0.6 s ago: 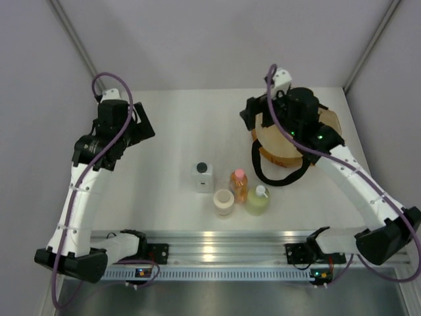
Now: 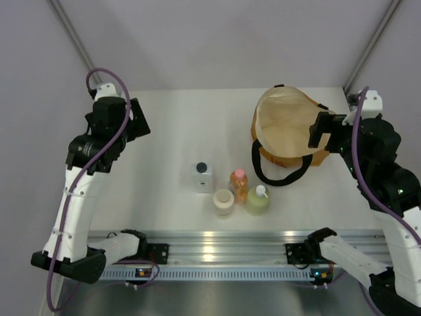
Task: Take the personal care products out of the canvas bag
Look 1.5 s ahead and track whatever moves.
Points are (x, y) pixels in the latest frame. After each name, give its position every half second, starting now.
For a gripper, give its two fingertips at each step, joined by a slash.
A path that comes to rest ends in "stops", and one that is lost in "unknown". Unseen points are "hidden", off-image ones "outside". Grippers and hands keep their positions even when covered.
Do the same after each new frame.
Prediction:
left gripper: (149, 132)/(132, 138) (147, 144)/(131, 151) (146, 155)/(130, 162) (149, 157)/(133, 164)
right gripper: (312, 147)/(328, 151) (327, 182)/(343, 186) (328, 189)/(343, 193) (324, 190)/(340, 194)

